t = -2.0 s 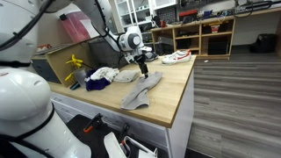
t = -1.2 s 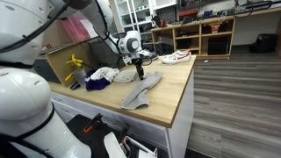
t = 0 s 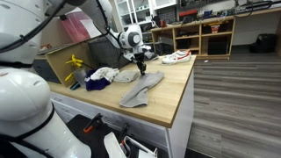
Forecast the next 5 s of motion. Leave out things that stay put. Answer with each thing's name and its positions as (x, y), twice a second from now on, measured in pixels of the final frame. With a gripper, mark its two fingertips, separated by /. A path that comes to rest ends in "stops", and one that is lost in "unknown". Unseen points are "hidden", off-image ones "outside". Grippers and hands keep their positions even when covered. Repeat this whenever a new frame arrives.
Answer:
gripper: (144, 75)/(143, 74) (145, 75)/(141, 73) (144, 77)/(143, 76) (144, 76)/(143, 75) (146, 75)/(141, 73) (146, 77)/(142, 75) (145, 76)/(144, 76) (146, 71)/(146, 71) (150, 67)/(149, 67) stops

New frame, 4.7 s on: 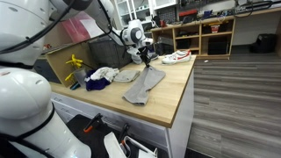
grey cloth: (144, 86) (143, 87) (143, 87) (143, 87) (143, 87) (144, 87) (145, 87) (145, 87) (145, 87) (146, 87) (150, 86)
gripper: (148, 67)/(148, 67) (152, 64)/(149, 63) (162, 61)/(157, 59) (166, 68)/(164, 67) (160, 73)/(160, 73) (162, 77)/(162, 77) (174, 75)/(174, 75) (173, 72)/(173, 72) (165, 75)/(165, 75) (166, 76)/(166, 76) (175, 77)/(175, 77)

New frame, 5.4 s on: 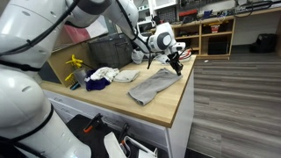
gripper: (180, 75)/(179, 74) (172, 67)/(166, 66) (162, 61)/(151, 61) (153, 72)/(139, 74) (150, 72)/(135, 74) (149, 77)/(136, 79) (143, 88)/(134, 89) (141, 88)/(140, 88) (140, 92)/(140, 92) (139, 93)/(139, 94) (137, 94)/(137, 94)

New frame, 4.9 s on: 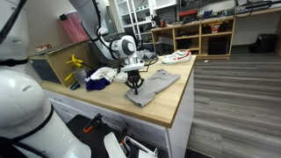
grey cloth: (151, 87) (150, 87) (146, 88) (139, 89) (136, 89) stops
gripper: (137, 94)/(137, 94) (135, 94)/(135, 94) (131, 94)/(131, 94) (123, 92)/(123, 92) (120, 91)/(117, 91) (128, 83)/(117, 83) (140, 79)/(128, 80) (148, 71)/(137, 73) (153, 66)/(142, 67) (154, 71)/(143, 73) (157, 70)/(147, 72)

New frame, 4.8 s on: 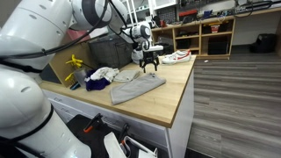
grey cloth: (136, 89) (136, 89) (136, 89) (135, 89) (135, 89) (140, 87) (144, 85) (148, 83) (153, 78) stops
gripper: (156, 71)/(145, 73) (161, 73)/(150, 75) (163, 77)/(153, 79) (160, 79)/(150, 80) (157, 79)/(147, 80) (153, 81)/(146, 81) (151, 80)/(150, 80) (161, 74)/(160, 74) (162, 66)/(161, 67) (157, 65)/(156, 66) (154, 66)/(154, 67)

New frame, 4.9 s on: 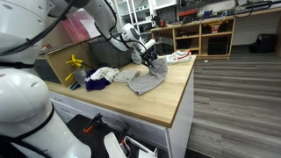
grey cloth: (151, 78) (150, 78) (149, 79) (146, 81) (145, 83) (144, 84) (141, 86) (136, 90) (132, 92) stops
gripper: (155, 66)/(154, 67) (151, 69)/(150, 70) (148, 72)/(147, 73) (144, 76)/(143, 77) (140, 78)/(140, 79) (140, 78)/(139, 79) (140, 78)/(137, 83) (137, 84)/(128, 92) (131, 84)/(119, 89) (139, 61)/(128, 66) (146, 66)/(135, 70)

